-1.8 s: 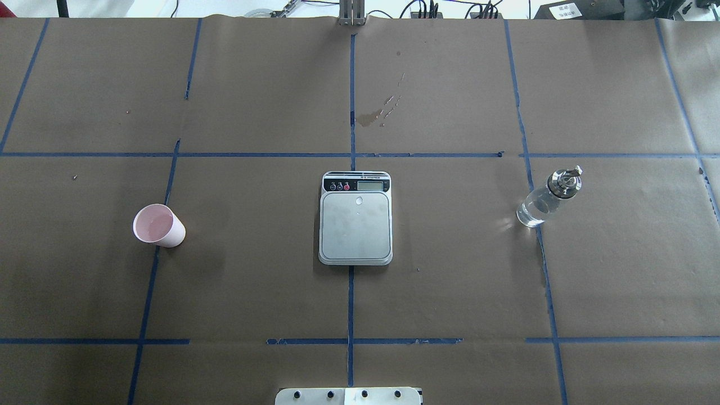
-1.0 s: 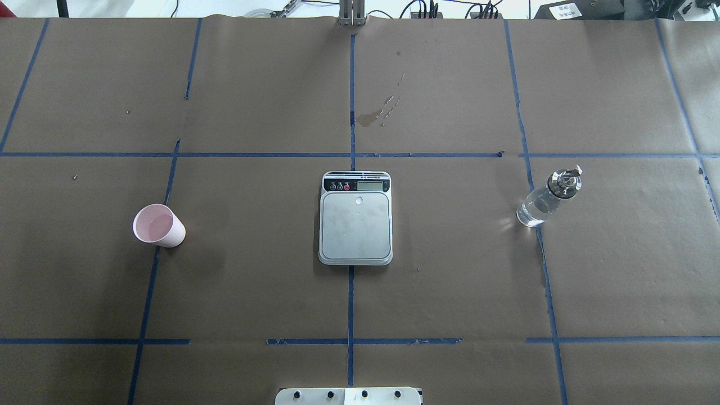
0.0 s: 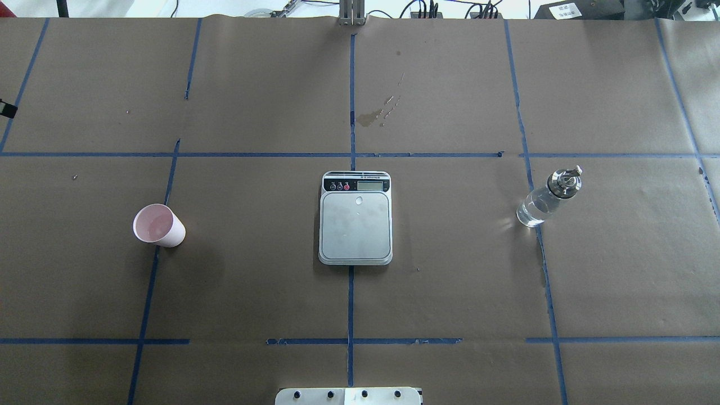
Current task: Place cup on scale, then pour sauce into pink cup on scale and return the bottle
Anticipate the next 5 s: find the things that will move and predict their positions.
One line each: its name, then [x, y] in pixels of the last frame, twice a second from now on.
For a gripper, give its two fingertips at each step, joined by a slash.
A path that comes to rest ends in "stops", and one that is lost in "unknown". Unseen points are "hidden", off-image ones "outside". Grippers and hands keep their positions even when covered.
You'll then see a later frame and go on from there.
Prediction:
pink cup: [159, 226] [159, 226] [159, 226] [159, 226] [159, 226] [159, 226] [162, 225] [170, 211] [233, 208] [307, 208] [357, 210]
robot's left gripper: outside/[11, 113] [70, 150]/[111, 151] [97, 204]/[141, 198] [100, 214]/[144, 208] [116, 220]/[158, 215] [123, 226]/[160, 222] [138, 228]/[154, 227] [149, 216]/[150, 216] [240, 187]/[241, 187] [325, 213]/[326, 212] [342, 223]/[343, 222]

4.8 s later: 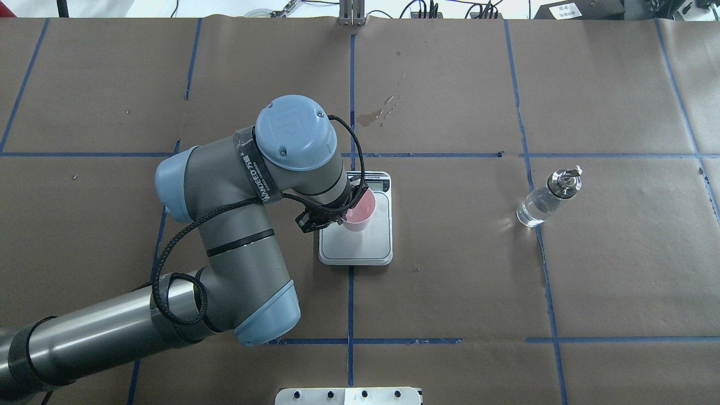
robot's left gripper: [338, 218]/[339, 217] [344, 231]/[345, 230] [336, 235]/[352, 225] [308, 202]/[352, 177] [259, 143]/[307, 118] [176, 109]/[229, 97] [110, 89]/[164, 87] [92, 85]/[147, 86] stops
robot's right gripper: outside outside [697, 133]/outside [651, 165]/[707, 176] [586, 211]/[646, 218] [542, 220]/[595, 223] [530, 212]/[578, 213] [533, 208]/[578, 208] [523, 208]/[568, 208] stops

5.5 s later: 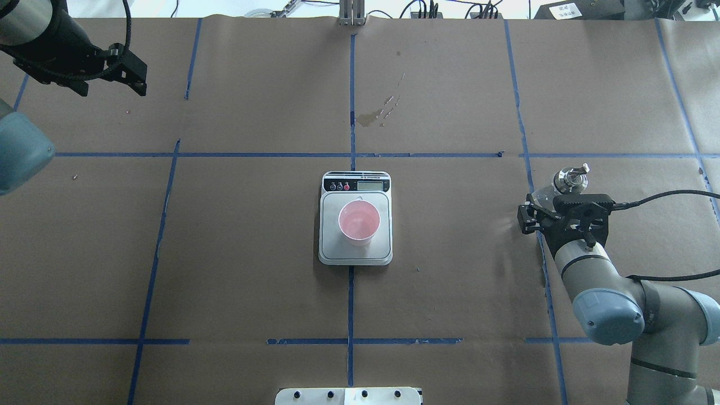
clear glass bottle with metal spout: [556, 195] [544, 184] [528, 173] [504, 157] [474, 150] [458, 164] [453, 171] [446, 169] [447, 167] [445, 163] [440, 174]
robot's left gripper: [87, 90]/[141, 90] [65, 92]/[120, 96] [0, 102]/[50, 120] outside/[3, 143] outside outside outside outside outside outside outside
robot's right gripper: [529, 197]/[568, 196] [522, 188]/[553, 185] [507, 179]/[540, 172] [483, 167]/[516, 153] [466, 158]/[493, 135] [454, 174]/[472, 150] [455, 174]/[462, 151] [453, 170]/[452, 147] [456, 165]/[449, 144] [455, 162]/[445, 142] [446, 176]/[448, 155]

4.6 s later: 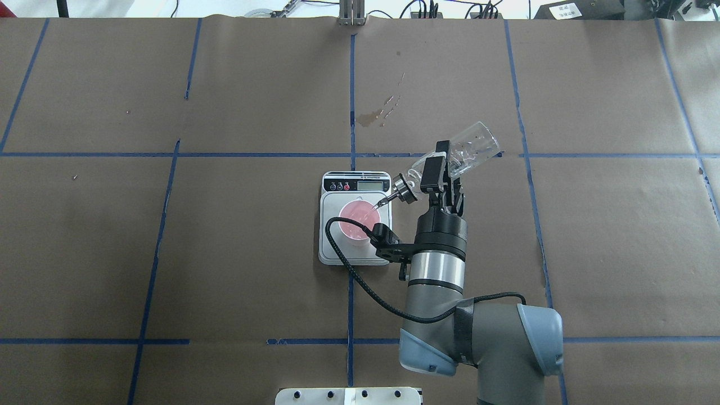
clear glass bottle with metal spout: [444, 163] [440, 175] [435, 188] [436, 190] [460, 175] [498, 159] [526, 173] [544, 188] [548, 191] [548, 193] [549, 197]
robot's right gripper: [455, 162]/[445, 142] [445, 178]/[447, 157] [434, 191]/[449, 170] [427, 193]/[453, 173] [443, 178]/[476, 163] [473, 169]/[506, 163] [503, 182]/[532, 177] [524, 194]/[553, 186] [526, 196]/[554, 188] stops

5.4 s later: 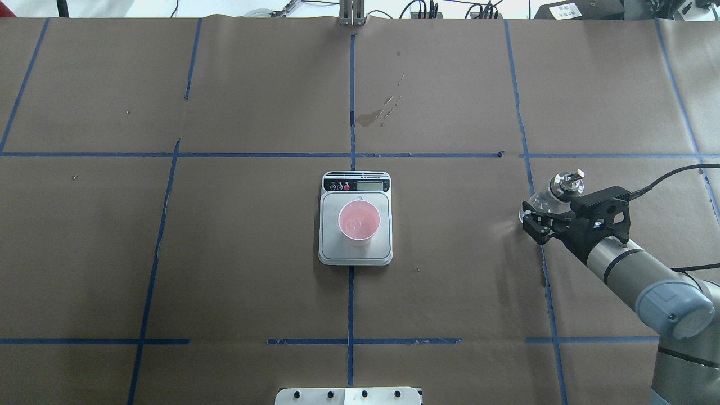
robot's right gripper: [525, 204]/[560, 193] [522, 211]/[562, 198] [552, 236]/[590, 222] [558, 262]/[599, 246] [585, 303]/[635, 289] [625, 241]/[680, 234] outside outside outside outside outside

